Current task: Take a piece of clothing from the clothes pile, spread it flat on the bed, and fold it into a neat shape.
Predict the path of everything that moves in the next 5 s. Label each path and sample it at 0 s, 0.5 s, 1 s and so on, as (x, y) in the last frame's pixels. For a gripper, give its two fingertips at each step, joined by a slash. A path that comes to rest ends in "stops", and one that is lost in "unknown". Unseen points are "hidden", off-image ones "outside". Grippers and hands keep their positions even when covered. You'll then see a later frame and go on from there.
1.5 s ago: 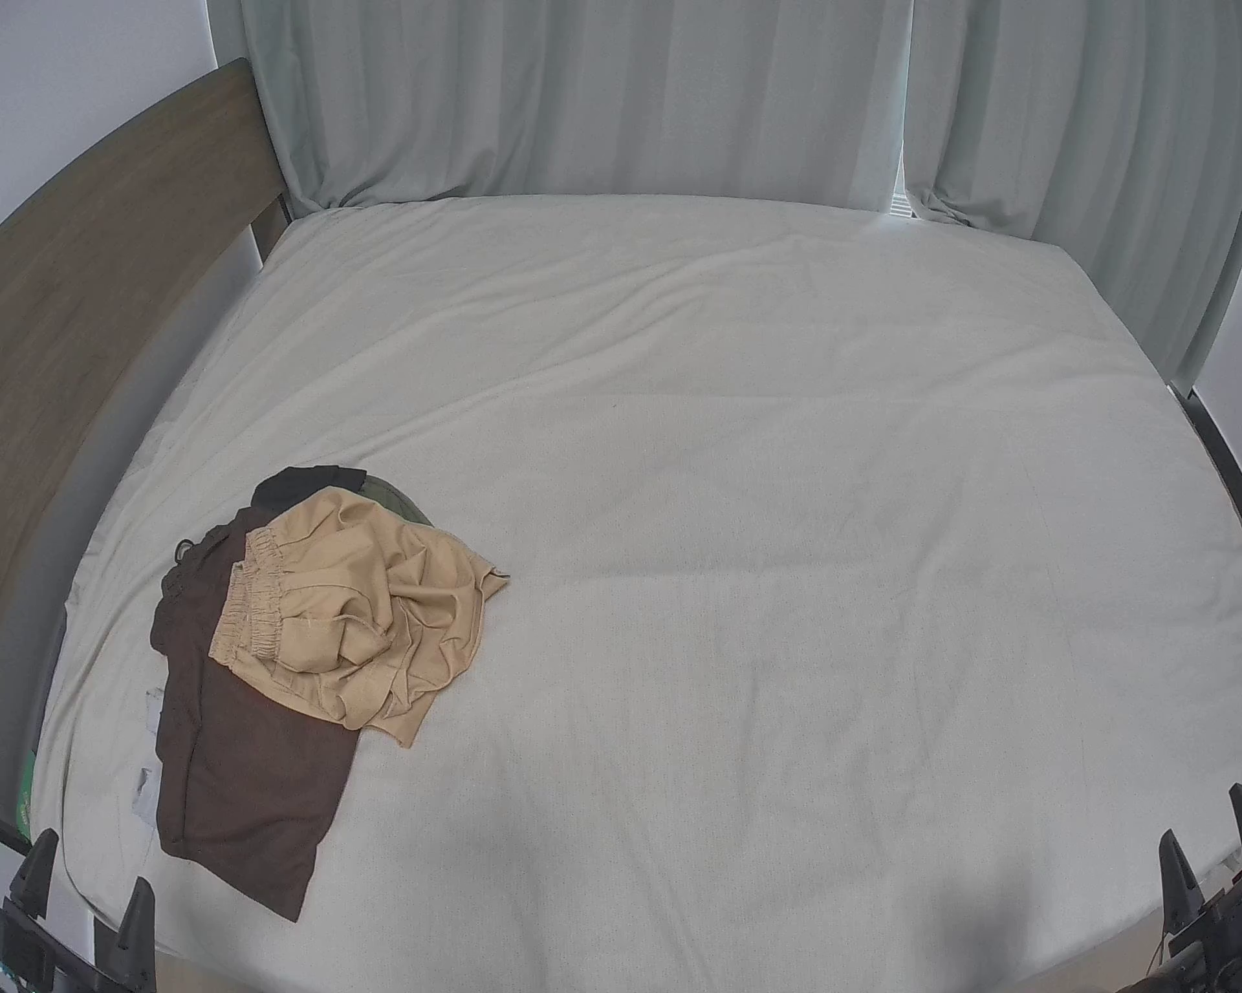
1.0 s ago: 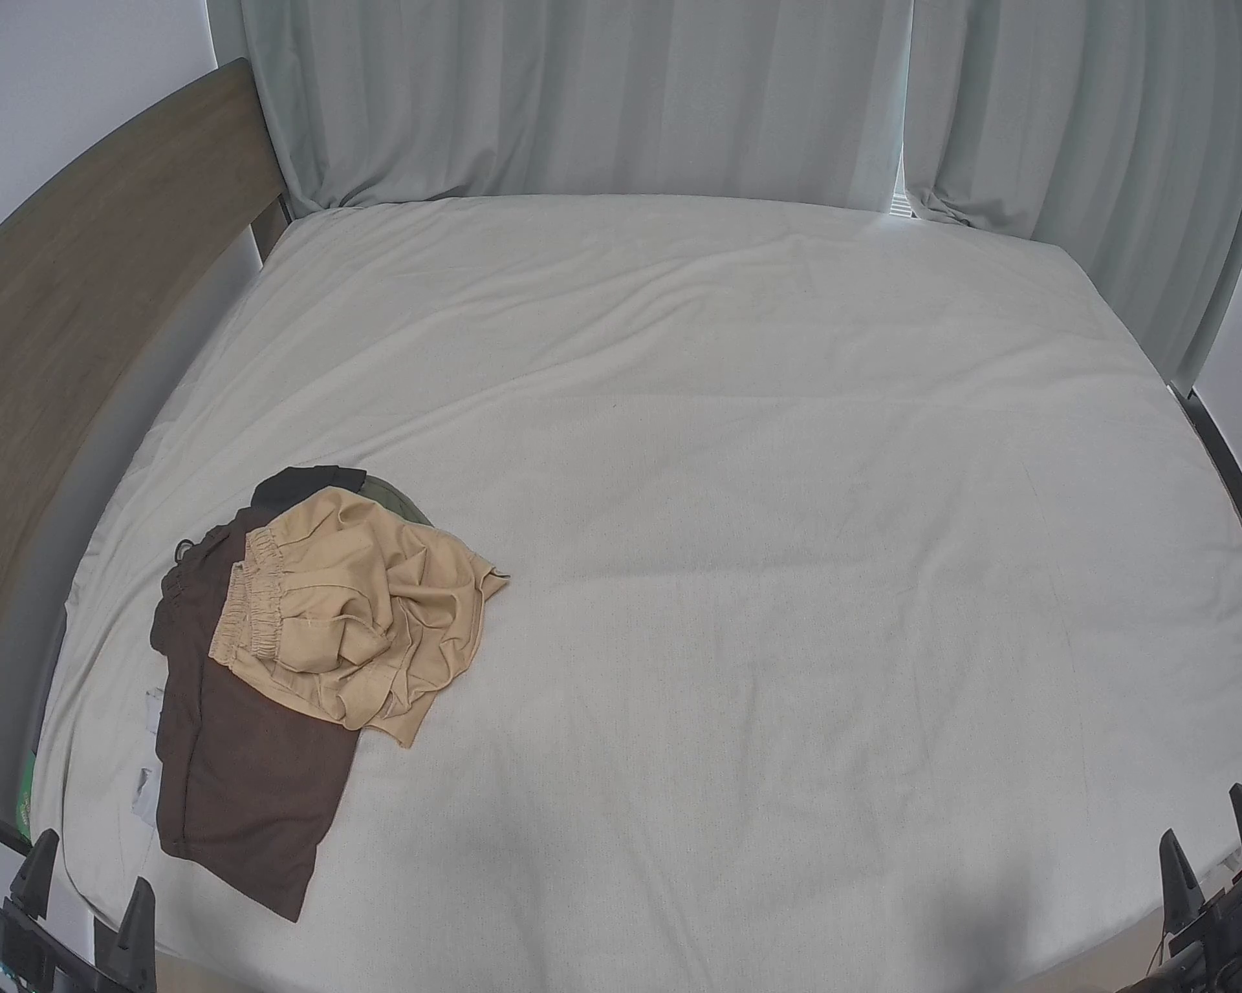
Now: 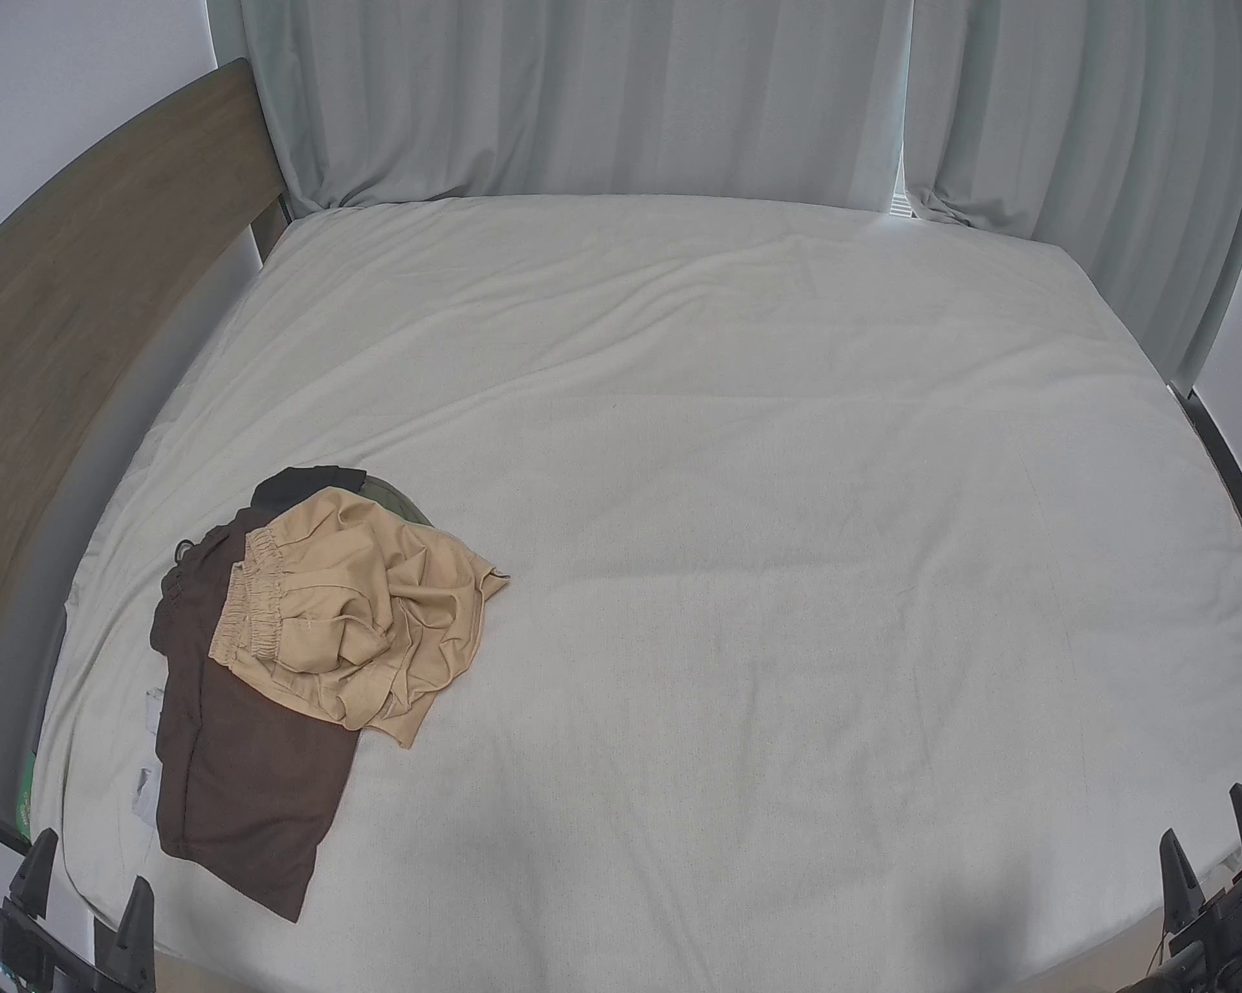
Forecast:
robot's left gripper: (56, 833)/(143, 880) (13, 786)/(83, 837) (39, 752)/(88, 809) (77, 718)/(119, 754) (119, 623)/(170, 622) (173, 620)/(217, 615) (200, 608)/(247, 596) (206, 580)/(251, 566) (222, 585)/(265, 569) (232, 591)/(272, 575) (241, 598)/(280, 582)

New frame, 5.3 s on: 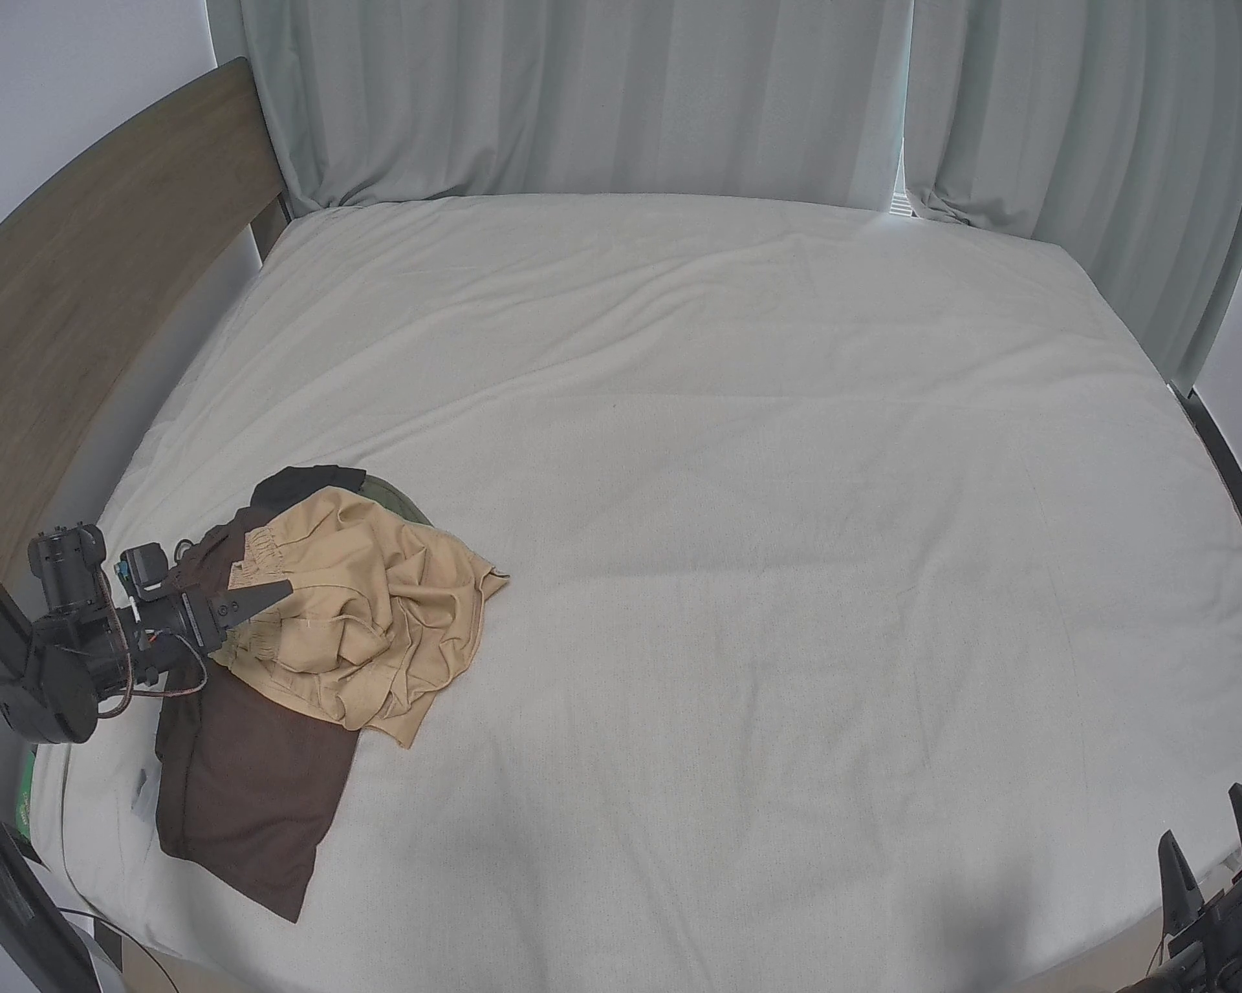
tan drawstring shorts: (357, 611) (359, 611) (360, 611) (362, 611) (363, 611) (365, 612) (367, 613) (368, 614) (370, 615) (377, 618) (387, 623)
robot's left gripper: (252, 604)/(290, 591) (277, 610)/(315, 600) (305, 611)/(344, 604) (323, 618)/(363, 614) (339, 621)/(342, 621) (325, 612)/(327, 611) (301, 581)/(302, 580) (298, 585)/(300, 584) (305, 568)/(306, 566) (330, 548)/(332, 546) (346, 530)/(348, 526)

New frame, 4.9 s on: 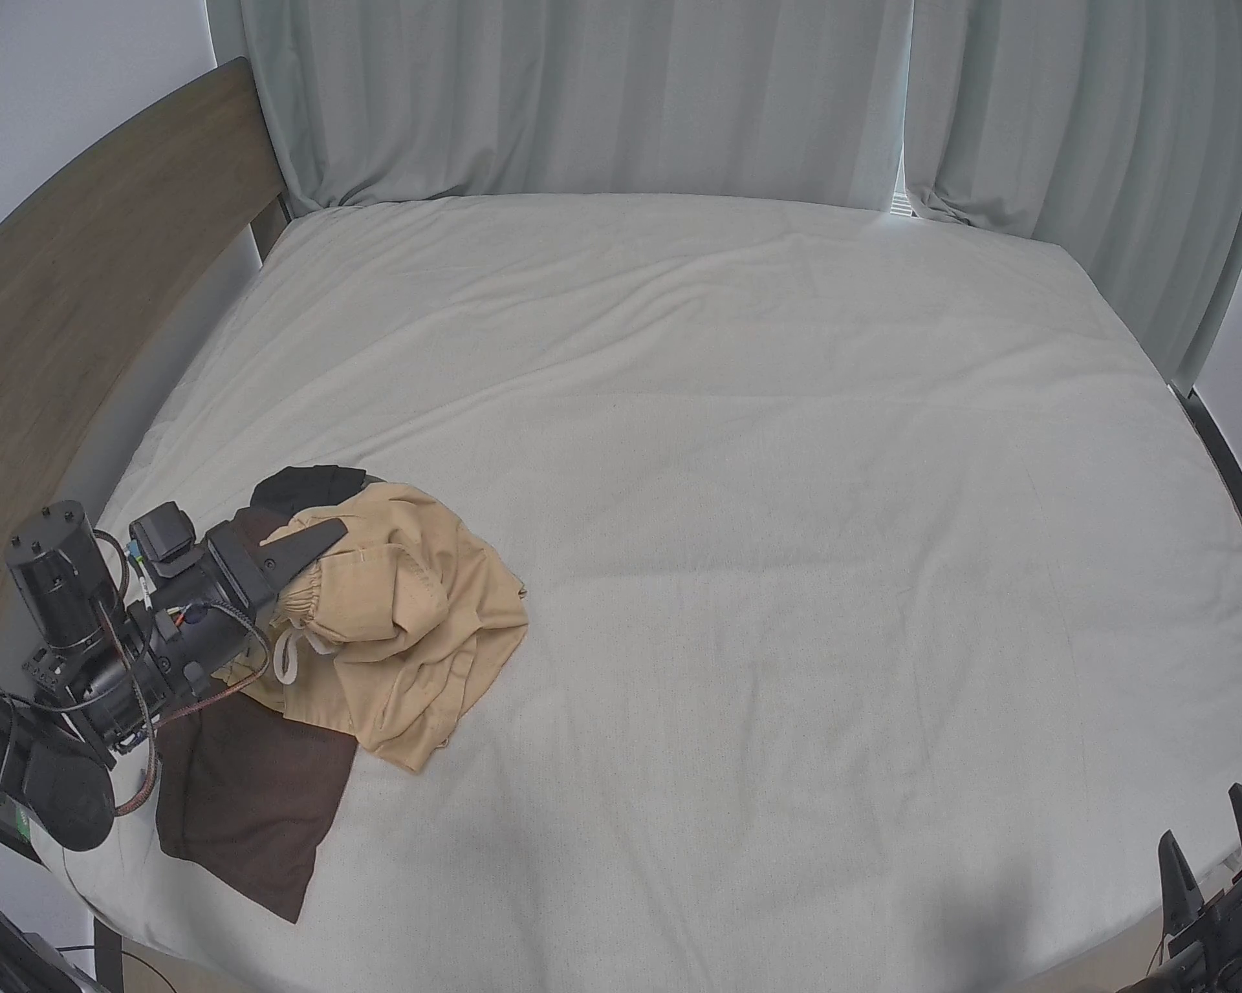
tan drawstring shorts: (382, 621) (405, 630) (439, 643) (502, 664) (591, 682) (721, 671) (851, 659) (937, 652) (837, 671) (727, 720) (701, 718)
robot's left gripper: (340, 534)/(342, 531) (375, 526)/(376, 522) (434, 508)/(435, 503) (543, 527)/(545, 522) (708, 529)/(712, 524) (865, 559)/(869, 555) (1028, 509)/(1033, 504) (1077, 314)/(1081, 304) (869, 456)/(872, 450) (715, 572)/(719, 569) (609, 561)/(613, 559)

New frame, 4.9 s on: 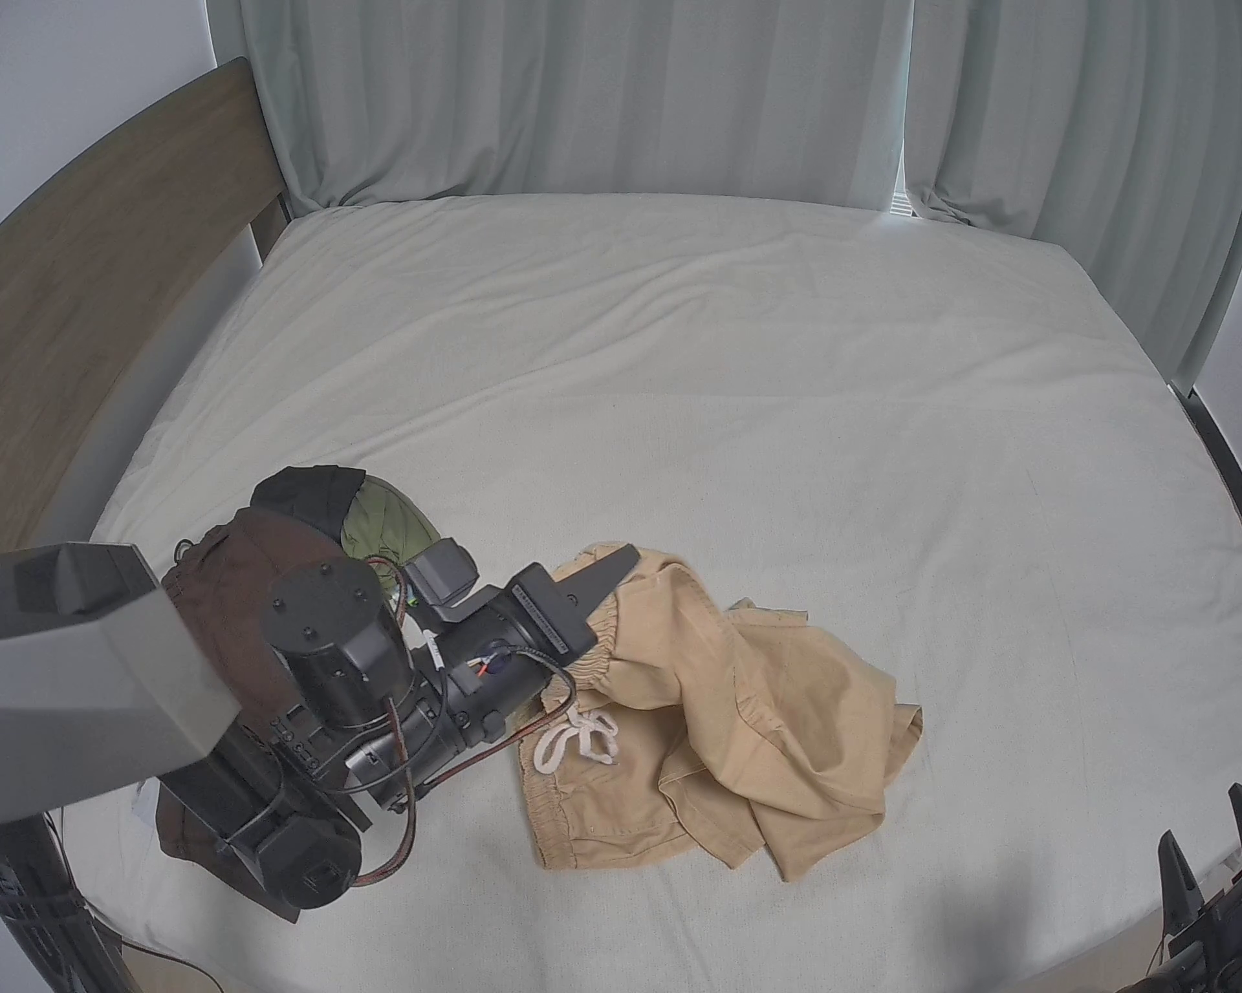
tan drawstring shorts: (706, 720) (682, 714) (661, 711) (658, 718) stops
robot's left gripper: (628, 561)/(632, 558) (535, 533)/(538, 529) (445, 568)/(448, 567) (444, 589)/(448, 588) (452, 592)/(455, 590) (456, 594)/(459, 593) stops
robot's right gripper: (1168, 833)/(1233, 787) (1168, 833)/(1233, 787) (1163, 838)/(1230, 789) (1166, 835)/(1232, 787) (1233, 775)/outside (1206, 721)/outside (1129, 707)/(1180, 658) (1070, 719)/(1104, 678) (1015, 725)/(1049, 683) (944, 756)/(980, 720) (886, 713)/(923, 694)

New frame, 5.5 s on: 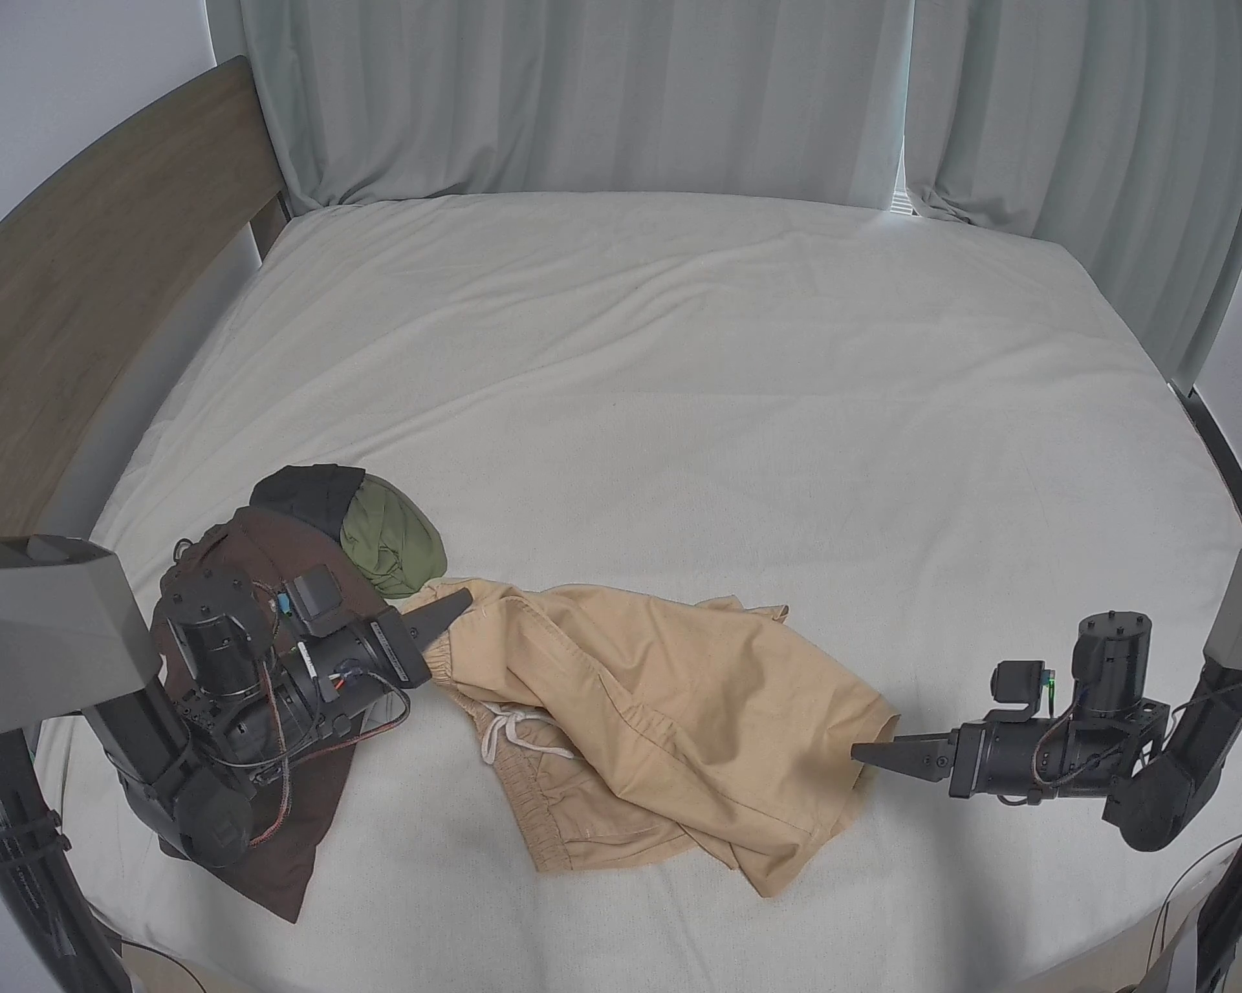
robot's right gripper: (854, 747)/(896, 739) (836, 746)/(879, 736) (816, 772)/(861, 769) (806, 773)/(831, 769) (852, 716)/(854, 716) (872, 679)/(873, 680) (806, 748)/(845, 743) (784, 820)/(826, 802) (818, 796)/(821, 795) (875, 661)/(877, 661) (821, 717)/(850, 710)

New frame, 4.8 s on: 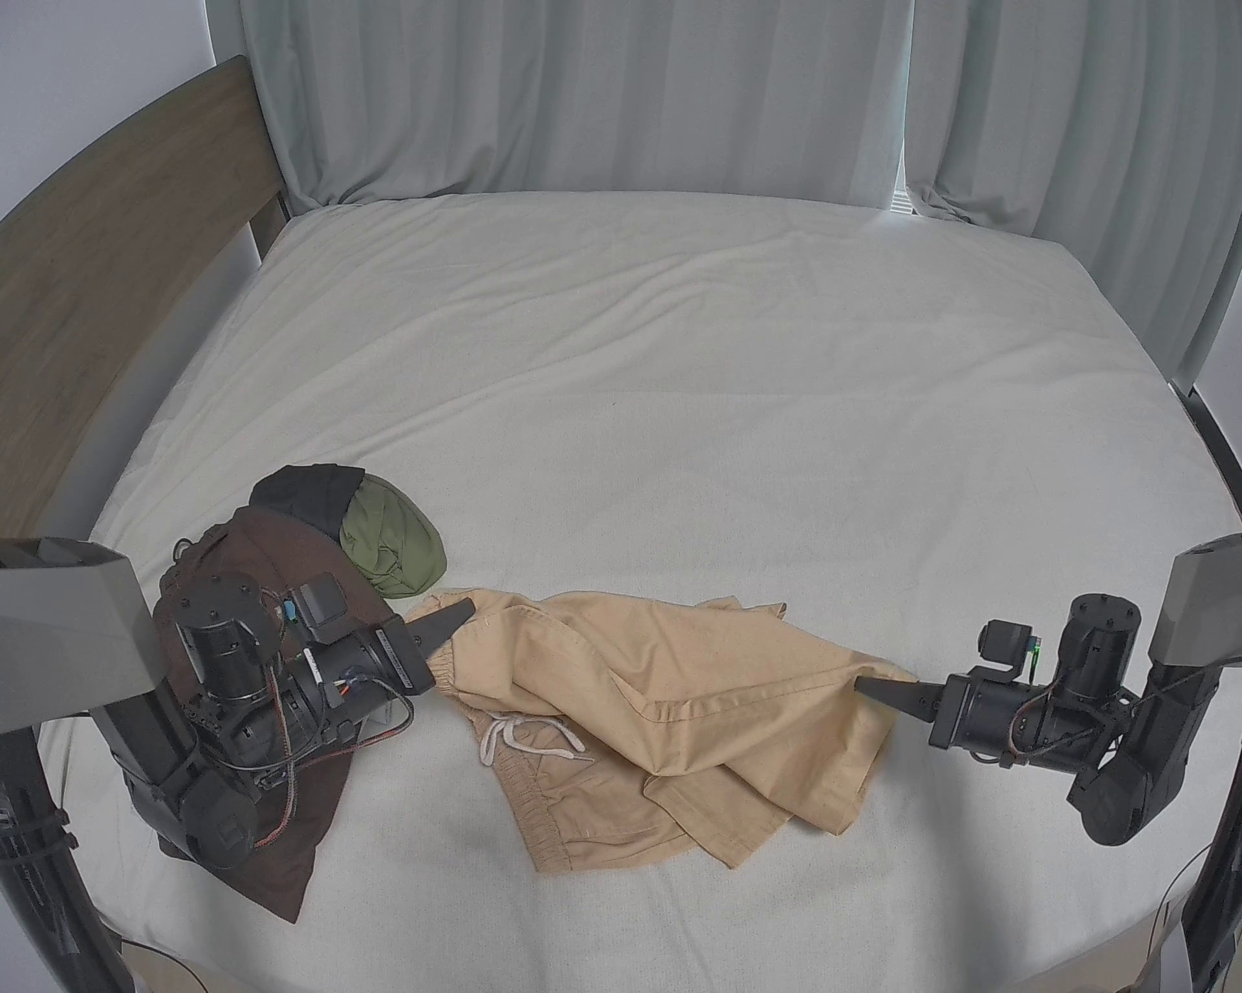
tan drawstring shorts: (660, 716) (662, 718) (662, 718) (660, 710) (653, 689) (641, 668) (628, 652) (619, 639) (617, 631) stops
robot's left gripper: (467, 610)/(470, 609) (467, 610)/(471, 609) (467, 610)/(470, 609) (465, 598)/(468, 597) (454, 534)/(457, 533) (442, 496)/(445, 495) (415, 473)/(418, 472) (382, 468)/(385, 467) (374, 472)/(377, 471) stops
robot's right gripper: (858, 679)/(863, 679) (801, 749)/(838, 736) (818, 743)/(825, 740) (831, 720)/(833, 719) (863, 663)/(865, 663) (891, 612)/(892, 611) (912, 578)/(913, 578) (932, 554)/(933, 553) (944, 538)/(945, 538) (950, 532)/(951, 532) (954, 528)/(955, 528)

